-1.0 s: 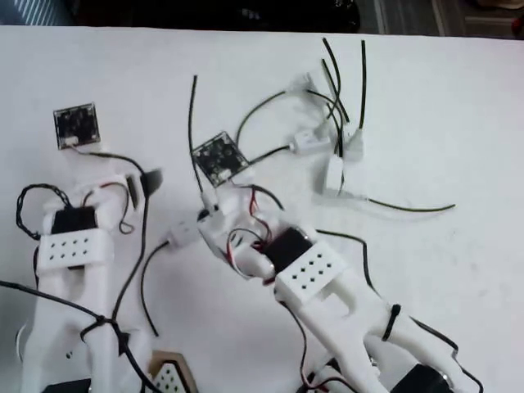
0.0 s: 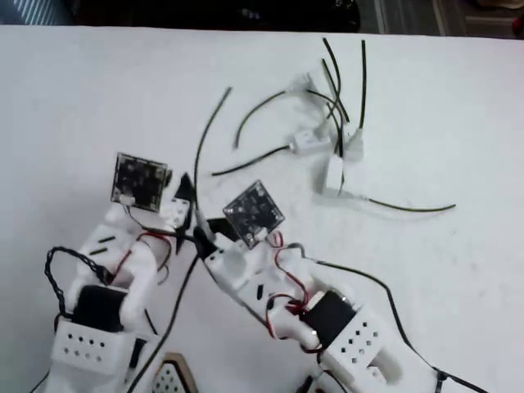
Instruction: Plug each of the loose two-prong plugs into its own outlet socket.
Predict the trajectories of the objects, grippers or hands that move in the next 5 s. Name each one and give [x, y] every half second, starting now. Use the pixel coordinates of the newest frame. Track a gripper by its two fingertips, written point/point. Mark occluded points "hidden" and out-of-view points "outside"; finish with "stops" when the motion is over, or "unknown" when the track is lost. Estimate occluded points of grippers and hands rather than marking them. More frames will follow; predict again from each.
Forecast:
white plug with dark cord: [205, 227] [209, 224] [203, 216] [201, 207] [201, 197] [203, 185] [220, 181] [245, 182] [243, 183] [252, 167] [262, 162]
white socket with dark cord: [183, 234] [183, 234] [183, 234] [183, 234] [184, 233] [188, 229] [203, 222] [224, 214] [244, 204] [251, 189] [261, 181]
left gripper: [186, 172]/[169, 170] [188, 190]/[173, 188] [142, 192]/[127, 192] [104, 198]/[90, 200] stops
right gripper: [196, 228]/[208, 219] [200, 229]/[214, 219] [193, 224]/[209, 215] [189, 217]/[203, 206] [195, 212]/[207, 202] [199, 204]/[211, 196] [215, 196]/[227, 188] [238, 188]/[251, 180] [234, 193]/[246, 184] [244, 179]/[256, 171] [253, 173]/[267, 165]

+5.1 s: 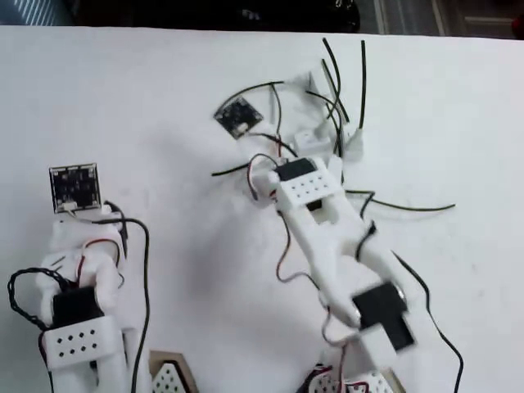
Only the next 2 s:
left gripper: [106, 201]/[92, 202] [118, 205]/[105, 205] [129, 206]/[118, 206] [157, 228]/[148, 227] [179, 253]/[172, 249]
right gripper: [255, 172]/[269, 164] [268, 217]/[282, 207] [293, 235]/[306, 231] [299, 252]/[314, 250] [303, 273]/[315, 269]

